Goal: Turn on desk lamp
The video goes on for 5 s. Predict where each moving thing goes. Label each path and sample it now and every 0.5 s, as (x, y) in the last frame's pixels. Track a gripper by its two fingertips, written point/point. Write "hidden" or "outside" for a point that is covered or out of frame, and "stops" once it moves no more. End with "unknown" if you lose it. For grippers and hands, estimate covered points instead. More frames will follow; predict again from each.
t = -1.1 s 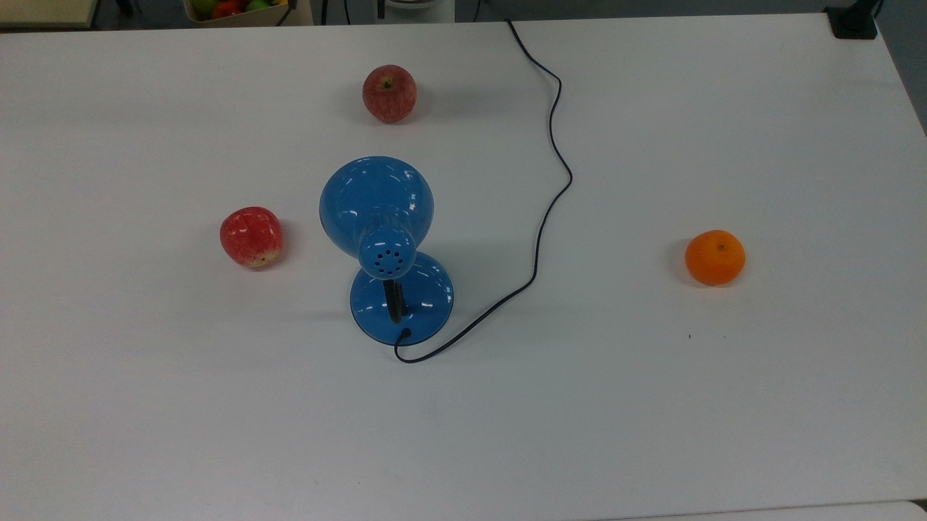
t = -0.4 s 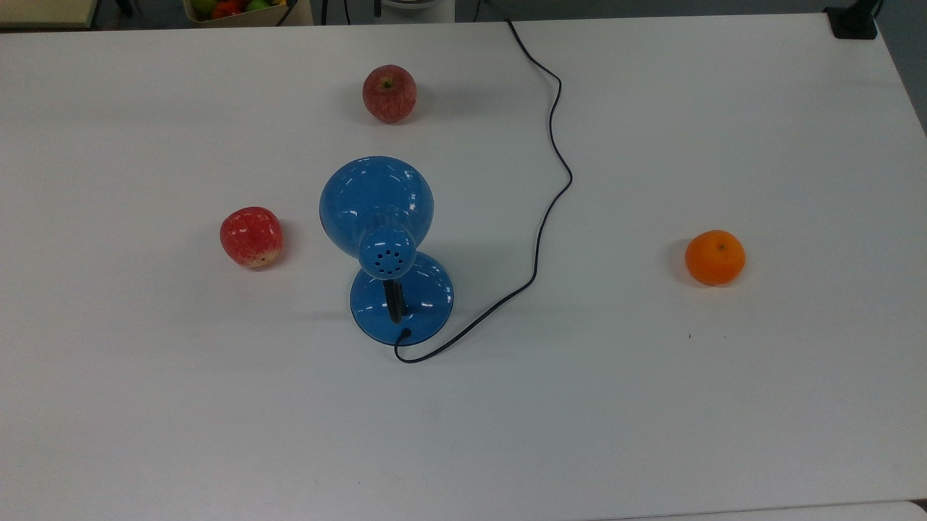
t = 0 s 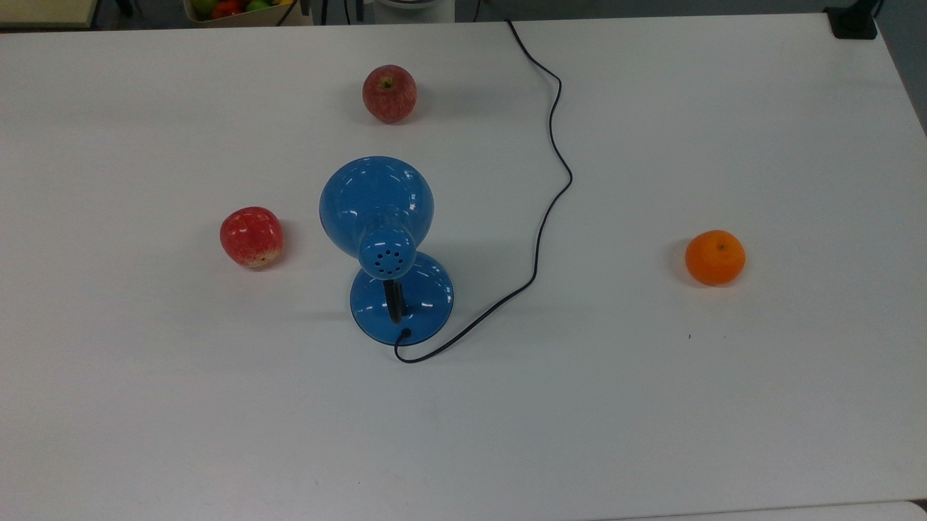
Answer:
black robot gripper: outside outside (339, 68)/(346, 68) (360, 130)/(365, 130) (374, 195)/(380, 195) (393, 239)/(399, 239) (398, 254)/(404, 254) (400, 264)/(406, 264) (400, 266)/(406, 266) (396, 254)/(402, 254) (387, 204)/(393, 204)

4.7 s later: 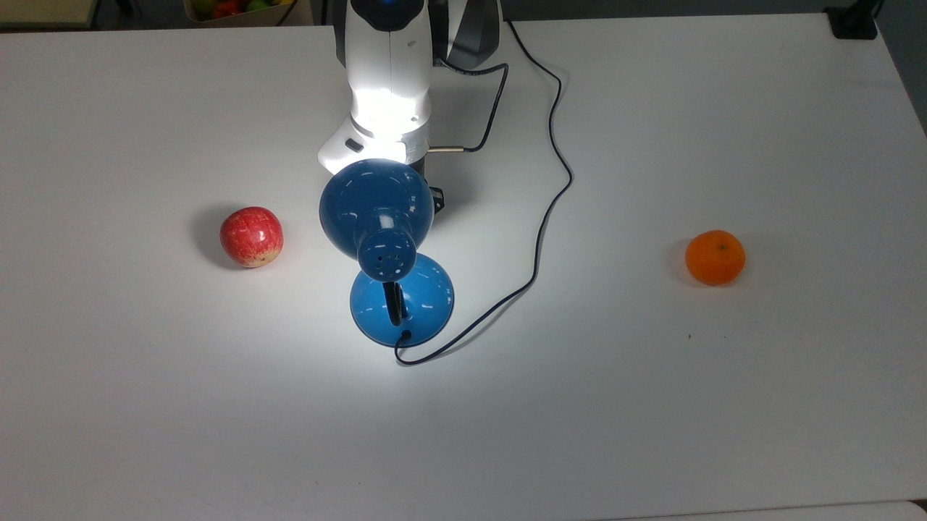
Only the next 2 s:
black robot gripper: (394, 246)/(400, 246) (381, 175)/(389, 175) (363, 109)/(373, 109) (340, 49)/(365, 51) (300, 26)/(391, 30)

